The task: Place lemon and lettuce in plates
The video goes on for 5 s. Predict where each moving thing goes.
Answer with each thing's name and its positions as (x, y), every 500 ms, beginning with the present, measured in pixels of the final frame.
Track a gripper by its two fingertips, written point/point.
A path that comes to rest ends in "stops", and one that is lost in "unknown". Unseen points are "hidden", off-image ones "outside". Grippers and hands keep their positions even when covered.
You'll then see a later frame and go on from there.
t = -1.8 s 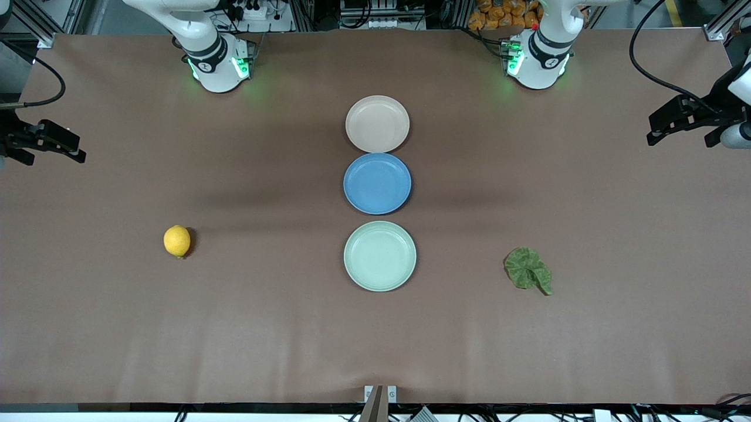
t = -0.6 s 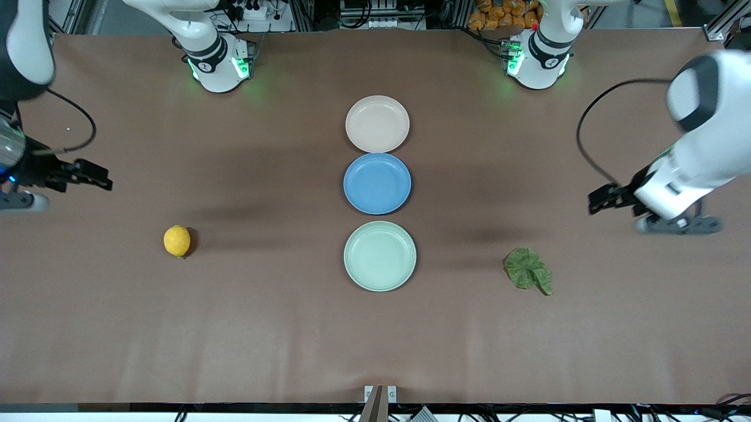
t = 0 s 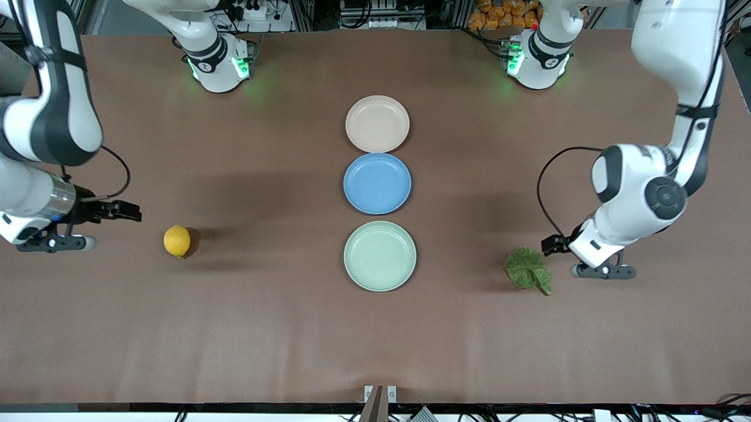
yellow lemon: (177, 241) (177, 241) (177, 241) (177, 242) (176, 242) (179, 242) (190, 235) (217, 219) (270, 193) (324, 168) (348, 153)
green lettuce leaf: (528, 271) (528, 271) (528, 271) (531, 274) (537, 278) (525, 279) (477, 269) (424, 260) (388, 256) (380, 251) (382, 250)
robot's left gripper: (547, 253)/(581, 255) (534, 268)/(567, 270) (524, 274)/(554, 276) (530, 276)/(541, 276) (538, 283)/(540, 283) (535, 282)/(536, 282) (475, 270)/(476, 270) (418, 258)/(419, 258) (389, 254)/(390, 255) (380, 249)/(383, 249) (365, 251)/(390, 254)
robot's right gripper: (101, 219)/(138, 217) (127, 231)/(161, 229) (145, 234)/(177, 232) (156, 234)/(186, 232) (163, 237)/(192, 234) (168, 239)/(189, 237) (182, 231)/(203, 229) (207, 213)/(228, 213) (262, 185)/(284, 190) (318, 157)/(338, 165) (351, 131)/(371, 139)

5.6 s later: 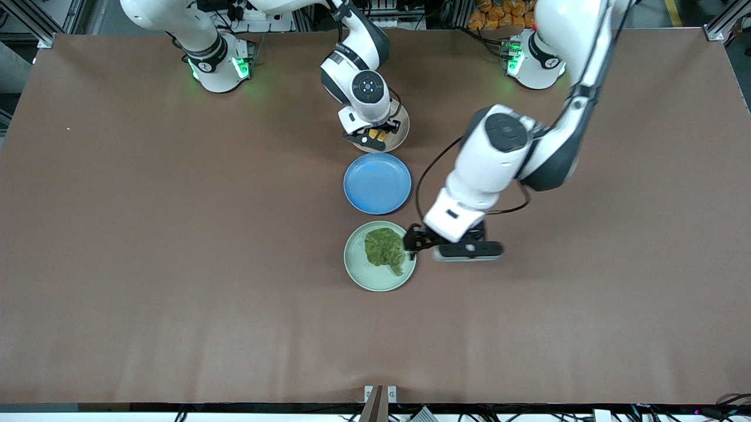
robot's left gripper: (412, 257)/(450, 256) (495, 244)/(536, 244) (565, 205)/(610, 202) (614, 171)/(663, 166) (637, 167)/(686, 162) (636, 161)/(686, 157) (644, 152)/(695, 147) stops
robot's right gripper: (368, 123)/(388, 129) (360, 127)/(387, 136) (312, 149)/(340, 159) (269, 171)/(300, 178) (227, 194)/(257, 197) (192, 213)/(221, 214) (170, 223)/(200, 224) (156, 215)/(187, 216) (128, 190)/(164, 190) (65, 174)/(110, 173) (38, 157)/(88, 155)

